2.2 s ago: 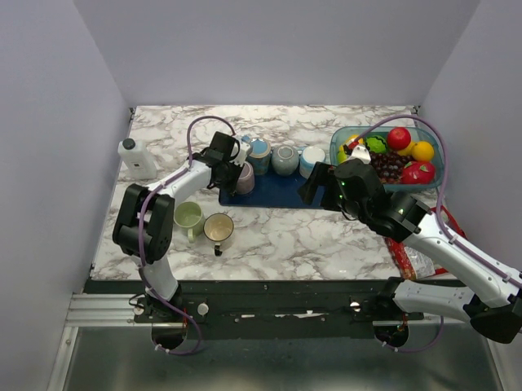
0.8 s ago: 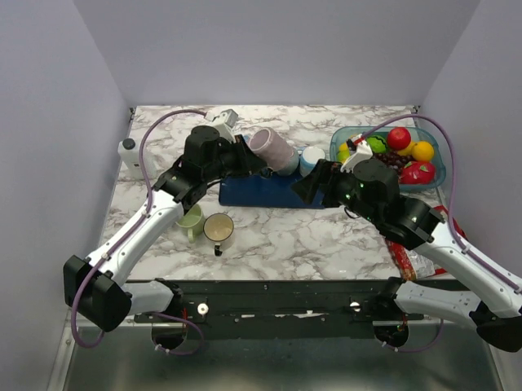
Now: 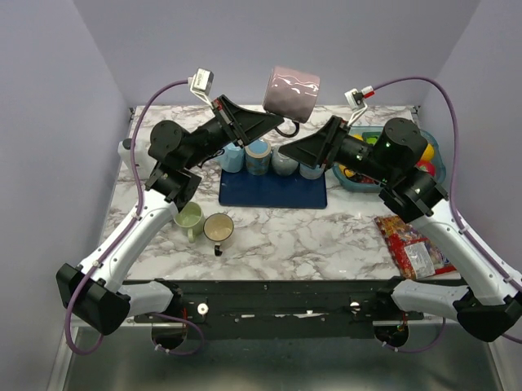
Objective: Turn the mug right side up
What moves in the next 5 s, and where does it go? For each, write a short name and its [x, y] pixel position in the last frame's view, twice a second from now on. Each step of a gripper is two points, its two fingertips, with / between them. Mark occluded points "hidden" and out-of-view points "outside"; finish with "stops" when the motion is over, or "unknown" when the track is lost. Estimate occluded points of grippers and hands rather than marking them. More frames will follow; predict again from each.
purple mug: [291, 96] [293, 95] [293, 97] [296, 110] [294, 150] [281, 203] hidden hidden hidden [249, 232] [249, 232]
red snack bag: [416, 246] [416, 246] [416, 246] [416, 246] [418, 245] [422, 242] [428, 241] [431, 241] [431, 242] [429, 242] [425, 242]
robot's left gripper: [282, 116]/[282, 115] [284, 116]/[283, 115] [285, 118]/[285, 118] [283, 129]/[284, 128] [265, 164]/[278, 164] [216, 163]/[242, 158] [200, 186]/[227, 179] [182, 195]/[210, 188] [176, 199]/[205, 194] [188, 190]/[217, 189] [211, 164]/[233, 176]
robot's right gripper: [281, 148]/[288, 147] [285, 137]/[288, 133] [282, 131]/[282, 131] [286, 139]/[287, 139] [302, 172]/[304, 171] [293, 234]/[296, 234] [274, 252]/[277, 252] [263, 258]/[266, 258] [244, 258]/[261, 258] [247, 253]/[275, 252] [274, 238]/[301, 237]

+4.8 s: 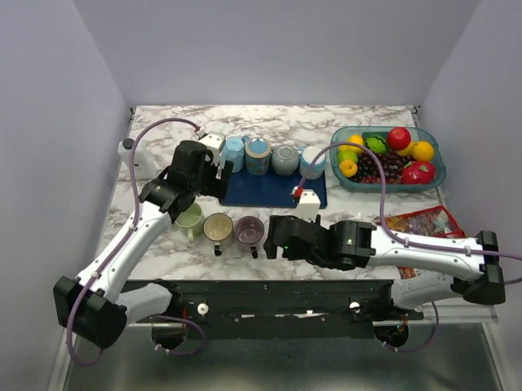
light blue faceted mug: [232, 155] [232, 155] [232, 155] [232, 155] [232, 155] [232, 155] [232, 155] [232, 153] [230, 157] [235, 156] [253, 140]
robot's left gripper: [200, 175]/[227, 184] [214, 140]/[232, 154] [220, 148]/[233, 162] [223, 151]/[234, 161] [218, 161]/[229, 169] [217, 154]/[225, 159] [218, 158]/[227, 163] [224, 159]/[225, 160] [221, 163]/[223, 164] [228, 170]/[230, 170] [252, 154]/[252, 154]
robot's right gripper: [266, 245]/[293, 243] [283, 232]/[310, 232] [282, 231]/[309, 232] [282, 235]/[308, 237] [278, 237]/[304, 238] [278, 239]/[303, 241] [277, 239]/[303, 241] [278, 239]/[303, 241] [278, 241]/[303, 242] [271, 234]/[296, 234] [268, 209]/[284, 201]

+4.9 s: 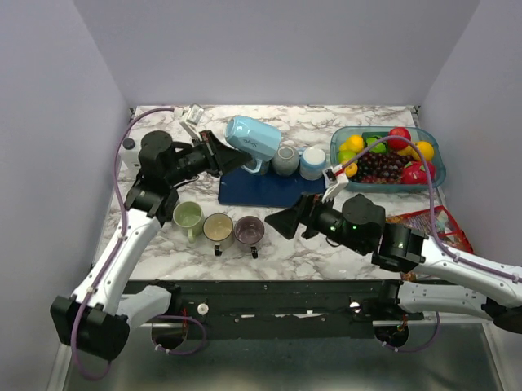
light blue faceted mug: [253, 139] [256, 142] [253, 143] [251, 143] [267, 168] [286, 197] [300, 218] hidden [277, 234] stops
robot's left gripper: [250, 155]/[251, 155] [255, 162]/[254, 163] [254, 165]/[254, 166] [254, 166]/[253, 167] [258, 167]/[257, 179] [244, 183]/[260, 193] [222, 180]/[246, 188] [218, 184]/[242, 191] [217, 183]/[242, 190] [221, 172]/[247, 177] [229, 138]/[252, 129]
robot's right gripper: [267, 216]/[287, 211] [272, 187]/[279, 173] [255, 177]/[260, 169] [254, 173]/[256, 169] [263, 176]/[264, 175] [309, 199]/[309, 199] [306, 244]/[307, 243] [292, 254]/[293, 254] [280, 252]/[291, 250] [274, 243]/[294, 241] [296, 239]/[316, 239]

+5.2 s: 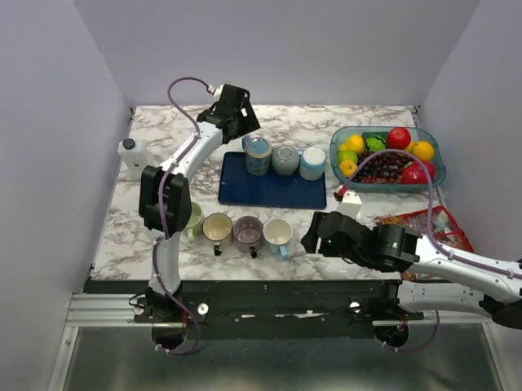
blue butterfly mug: [258, 156] [258, 156] [259, 158] [259, 158] [258, 160] [258, 170] [261, 174] [263, 178] stops
robot's left gripper: [231, 137]/[253, 127] [232, 140]/[245, 136] [229, 148]/[242, 145] [226, 135]/[244, 130] [232, 142]/[252, 139] [229, 162]/[241, 161] [227, 182]/[239, 182] [241, 187]/[261, 191] [242, 182]/[262, 190] [247, 185]/[258, 192] [251, 189]/[255, 191]
robot's right gripper: [303, 239]/[324, 241] [311, 242]/[332, 245] [310, 243]/[331, 246] [310, 243]/[331, 246] [312, 244]/[333, 247] stops

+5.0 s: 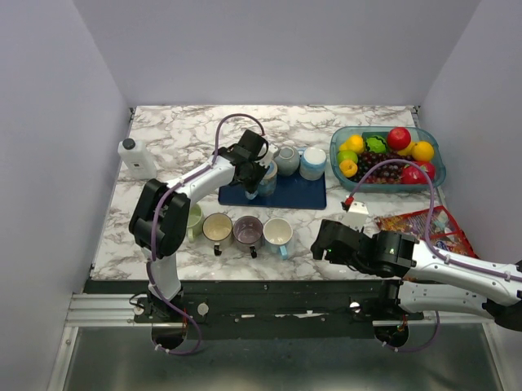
blue butterfly mug: [263, 178] [253, 173] [259, 134] [280, 132] [293, 134] [293, 134] [293, 134] [293, 137] [306, 146] [325, 164] [330, 214]
robot's left gripper: [251, 189]/[255, 191] [246, 182]/[250, 183] [252, 148]/[256, 148] [273, 147]/[275, 146] [283, 150]/[285, 150] [284, 154]/[285, 154] [285, 156]/[285, 156] [286, 159]/[286, 160] [288, 165]/[290, 167] [289, 176]/[296, 179] [267, 180]/[285, 182]
robot's right gripper: [313, 247]/[334, 249] [307, 247]/[335, 249] [290, 223]/[315, 224] [276, 195]/[294, 193] [280, 171]/[291, 171] [278, 165]/[282, 165] [281, 165]/[282, 164] [284, 165]/[284, 164] [294, 173]/[295, 172] [325, 183]/[329, 183] [334, 227]/[339, 227]

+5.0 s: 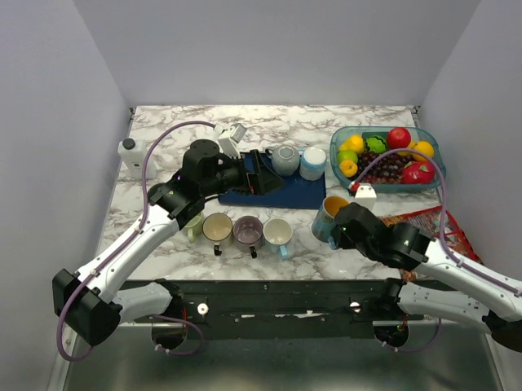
blue butterfly mug: [329, 218] [325, 225] [318, 229] [312, 231] stops
robot's left gripper: [266, 181]/[285, 182] [261, 184]/[281, 186] [259, 184]/[279, 185] [258, 183]/[278, 185] [254, 184]/[275, 185] [257, 160]/[278, 172] [266, 159]/[280, 177] [263, 138]/[278, 150] [263, 134]/[280, 140] [261, 155]/[268, 157] [257, 162]/[265, 167]
robot's right gripper: [334, 230]/[340, 230] [327, 240]/[332, 240] [318, 244]/[322, 243] [315, 245]/[320, 244] [306, 248]/[323, 247] [314, 231]/[340, 232] [326, 226]/[352, 229] [329, 227]/[355, 232] [327, 228]/[353, 232] stops

